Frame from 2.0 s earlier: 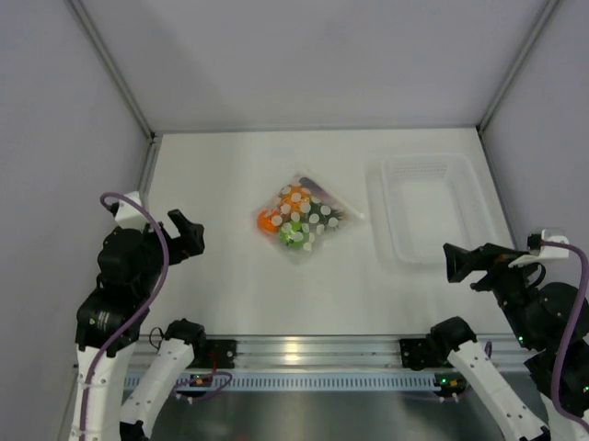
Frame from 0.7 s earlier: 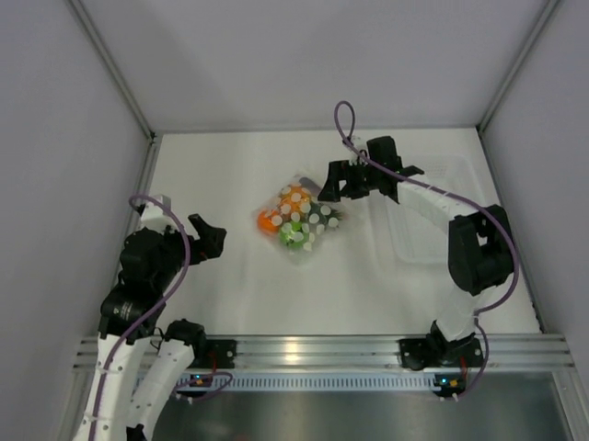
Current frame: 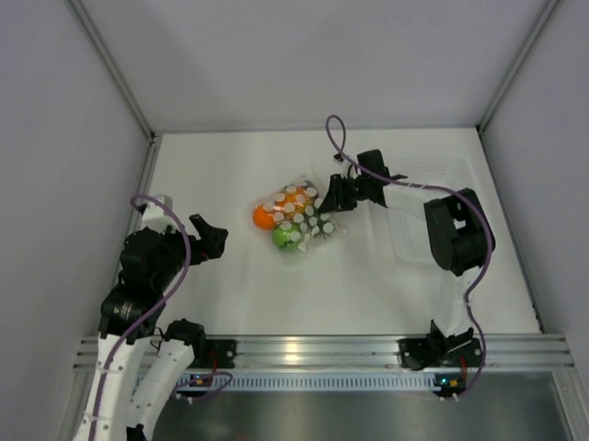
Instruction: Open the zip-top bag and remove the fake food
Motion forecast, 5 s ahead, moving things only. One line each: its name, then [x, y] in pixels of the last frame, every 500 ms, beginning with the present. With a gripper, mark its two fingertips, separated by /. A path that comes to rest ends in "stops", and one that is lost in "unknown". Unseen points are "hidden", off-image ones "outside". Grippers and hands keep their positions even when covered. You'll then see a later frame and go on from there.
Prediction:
clear polka-dot zip-top bag: [298, 215] [301, 220] [307, 234] [316, 251] [321, 247] [318, 257] [318, 268] [320, 262] [310, 257] [310, 236] [320, 239]
purple toy eggplant: [321, 197] [323, 201] [316, 208] [308, 226] [312, 220] [314, 229] [315, 238] [316, 233] [315, 234] [319, 222] [326, 226]
toy pineapple: [303, 207] [304, 214] [306, 233] [311, 254] [319, 250] [315, 260] [313, 270] [317, 263] [310, 258] [309, 244] [316, 247]
toy orange: [264, 217] [272, 220] [285, 247] [300, 282] [310, 277] [300, 292] [300, 302] [303, 299] [277, 282] [268, 248] [276, 251]
green toy fruit: [287, 237] [292, 244] [314, 258] [339, 271] [348, 271] [340, 284] [340, 288] [345, 284] [325, 279] [319, 246] [331, 253]
robot's left gripper: [195, 237]/[225, 230] [198, 236]/[228, 230] [243, 209]/[264, 210] [283, 222]/[300, 235] [265, 216]/[290, 225] [263, 213]/[287, 222] [282, 211]/[296, 222] [284, 216]/[288, 220] [288, 216]/[288, 216] [300, 208]/[300, 208] [300, 209]/[300, 209]
robot's right gripper: [318, 213]/[321, 213] [322, 215]/[322, 215] [318, 238]/[319, 237] [323, 241]/[323, 241] [332, 238]/[333, 238] [333, 249]/[333, 249] [330, 252]/[330, 252] [335, 248]/[335, 247] [331, 260]/[337, 248] [372, 255]/[389, 237] [379, 262]/[397, 242]

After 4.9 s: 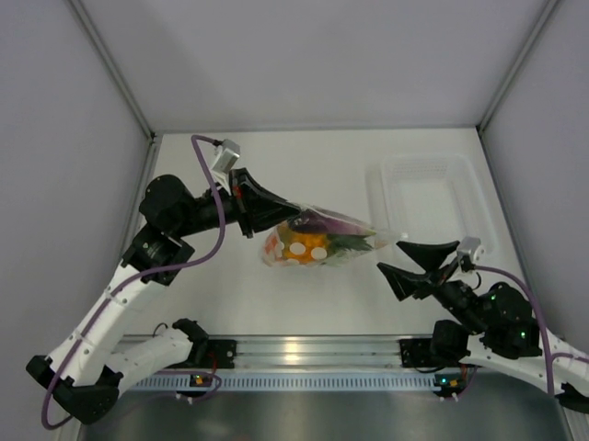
clear polka-dot zip-top bag: [320, 237] [320, 253] [319, 258] [319, 258] [318, 253] [317, 247] [352, 273] [352, 270] [346, 272] [340, 277] [337, 278]
purple toy eggplant: [326, 224] [326, 236] [324, 242] [321, 241] [317, 233] [309, 224] [331, 269] [324, 256] [320, 257] [315, 257] [309, 265]
toy pineapple: [317, 245] [315, 260] [313, 265] [311, 265] [311, 259] [309, 251] [352, 278] [345, 272] [335, 273] [329, 276] [327, 281]
toy orange: [276, 249] [272, 269] [268, 275] [269, 272] [277, 272] [290, 263] [346, 289] [331, 284] [319, 284] [313, 280] [314, 287]
green toy fruit: [331, 250] [331, 274] [330, 281] [331, 282] [332, 283] [330, 277] [376, 282] [376, 281] [369, 281] [359, 295] [363, 290]
robot's left gripper: [300, 208]/[300, 208] [296, 214]/[296, 214] [291, 219]/[291, 219] [290, 218]/[290, 218] [290, 216]/[290, 216] [274, 194]/[280, 196] [282, 209]/[300, 230] [310, 230]/[320, 259] [312, 223]/[325, 252] [325, 241]/[327, 245] [328, 247]/[328, 247]
robot's right gripper: [380, 261]/[398, 242] [382, 267]/[397, 243] [385, 269]/[392, 251] [395, 267]/[397, 262] [391, 265]/[391, 264] [369, 235]/[369, 235] [336, 245]/[336, 245] [330, 238]/[330, 238] [328, 244]/[328, 243] [334, 246]/[334, 245] [339, 253]/[339, 252]

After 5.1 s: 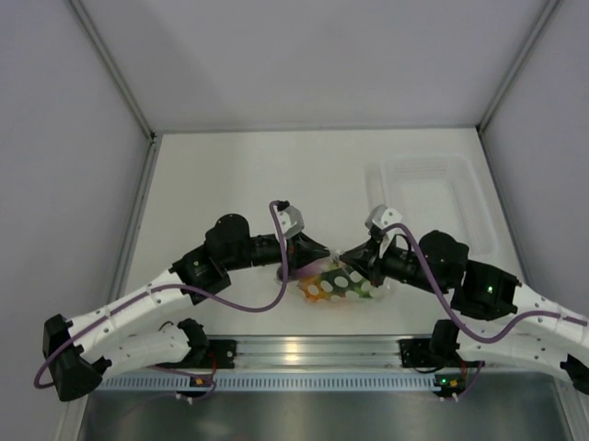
toy orange: [316, 290] [312, 287] [308, 285] [309, 288] [306, 289] [304, 289] [304, 292] [305, 294] [312, 296] [320, 296] [321, 291]
green toy fruit: [365, 287] [361, 286] [358, 286] [360, 289] [358, 292] [355, 294] [354, 297] [356, 296] [364, 297] [376, 299] [378, 293]
robot's left gripper: [329, 250]/[329, 250] [327, 248]/[327, 248] [325, 246]/[325, 246] [326, 250]/[326, 250] [324, 251]/[324, 251] [323, 250]/[323, 250] [323, 235]/[329, 256] [333, 252]/[334, 258] [332, 252]/[332, 253] [328, 250]/[328, 251] [305, 251]/[305, 253]
robot's right gripper: [341, 255]/[341, 255] [347, 256]/[348, 253] [343, 264]/[354, 247] [329, 263]/[333, 255] [327, 261]/[333, 249] [328, 252]/[328, 252] [324, 257]/[324, 256] [325, 257]/[325, 257] [327, 257]/[327, 256] [332, 253]/[332, 253] [354, 241]/[354, 241]

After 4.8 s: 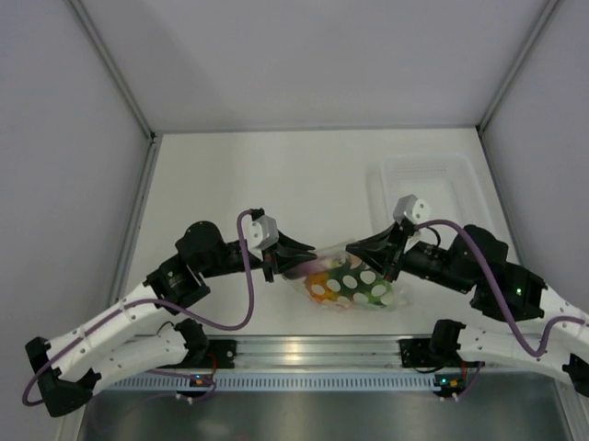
clear polka-dot zip-top bag: [347, 277] [347, 280] [363, 282] [374, 283] [378, 283] [370, 283] [363, 283] stops
purple toy eggplant: [314, 266] [318, 269] [335, 270] [345, 272] [346, 277] [338, 273] [331, 269] stops
toy pineapple: [337, 282] [338, 286] [355, 287] [367, 288] [372, 289] [362, 287] [353, 285] [352, 285] stops
toy orange: [319, 289] [323, 295] [342, 297] [356, 301] [361, 301] [348, 296] [337, 292] [336, 292] stops
green toy fruit: [377, 293] [380, 291] [398, 294] [412, 294] [414, 294] [403, 296] [393, 298] [392, 301] stops
robot's left gripper: [315, 251]/[316, 253] [296, 259]/[297, 260] [295, 261]/[295, 263] [295, 262]/[296, 264] [305, 242]/[315, 270] [312, 239]/[321, 262] [313, 237]/[321, 258] [316, 240]/[322, 257] stops
robot's right gripper: [347, 245]/[347, 244] [368, 246]/[368, 246] [390, 246]/[390, 246] [403, 246]/[403, 246] [374, 249]/[374, 249] [363, 250]/[363, 249] stops

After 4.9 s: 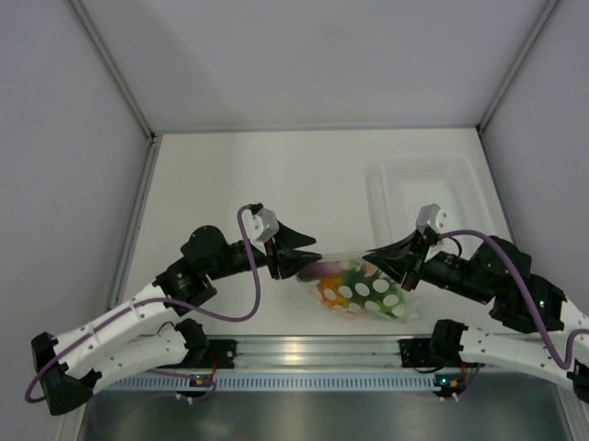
clear polka-dot zip-top bag: [359, 284] [360, 283] [360, 291] [358, 293] [357, 294] [321, 250] [295, 234] [293, 232] [293, 232] [293, 232] [288, 232]
purple toy eggplant: [328, 269] [329, 268] [330, 270] [326, 275] [325, 278] [306, 248] [288, 240] stops
toy pineapple: [348, 286] [349, 284] [350, 289] [347, 293] [346, 296] [320, 258] [299, 240] [296, 240] [296, 241] [296, 240] [294, 233]
toy orange: [332, 295] [333, 291] [334, 298] [331, 302] [330, 307] [312, 270] [280, 258] [277, 259] [277, 261] [278, 262] [272, 261]
green toy fruit: [389, 303] [389, 300] [390, 314] [389, 315] [388, 317] [337, 245] [303, 216] [297, 213] [296, 213] [296, 213] [291, 215]
robot's left gripper: [316, 241]/[321, 255] [317, 243]/[322, 257] [320, 244]/[324, 256] [322, 243]/[326, 255] [333, 257]/[333, 257] [312, 232]/[312, 232] [281, 208]/[281, 208] [277, 215]/[277, 215] stops
robot's right gripper: [363, 252]/[363, 252] [361, 253]/[361, 252] [359, 257]/[359, 257] [357, 260]/[358, 260] [357, 262]/[357, 262] [351, 239]/[357, 232] [326, 236]/[343, 229] [304, 234]/[319, 231] [304, 232]/[312, 231] [295, 236]/[304, 236] [299, 232]/[299, 232]

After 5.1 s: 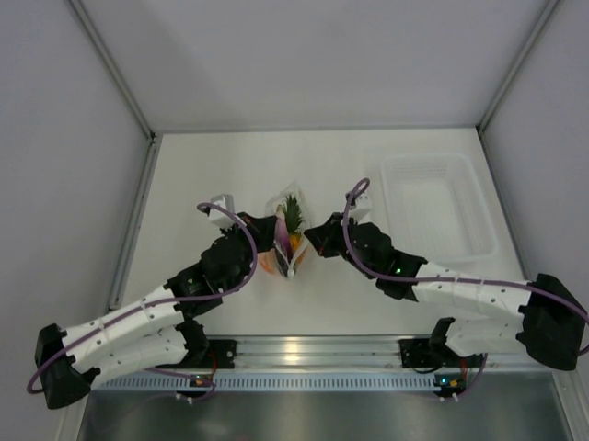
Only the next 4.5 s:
clear polka-dot zip-top bag: [286, 232] [300, 238] [299, 244] [306, 251] [306, 251] [296, 254] [294, 253] [296, 252] stops
purple toy eggplant: [283, 242] [297, 237] [303, 244] [312, 255] [315, 258] [314, 260] [313, 257] [339, 244] [381, 227] [423, 210]
toy pineapple: [293, 232] [296, 245] [295, 251] [301, 257] [302, 257] [298, 260] [295, 259] [295, 256] stops
toy orange: [271, 261] [278, 265] [274, 270] [285, 271] [284, 270] [267, 264] [261, 263] [265, 265] [271, 268] [278, 272]
robot's left gripper: [274, 216]/[274, 216] [269, 219]/[269, 219] [287, 223]/[287, 223] [299, 228]/[299, 228] [298, 227]/[298, 227] [303, 233]/[303, 233] [302, 234]/[302, 234] [294, 230]/[294, 230] [283, 225]/[283, 225] [288, 226]/[288, 226]
robot's right gripper: [306, 231]/[306, 231] [353, 240]/[353, 240] [338, 245]/[345, 243] [312, 243]/[324, 240] [311, 252]/[330, 253] [306, 257]/[325, 261] [306, 253]/[317, 255] [312, 246]/[323, 245] [377, 216]/[390, 217] [420, 207]/[432, 212]

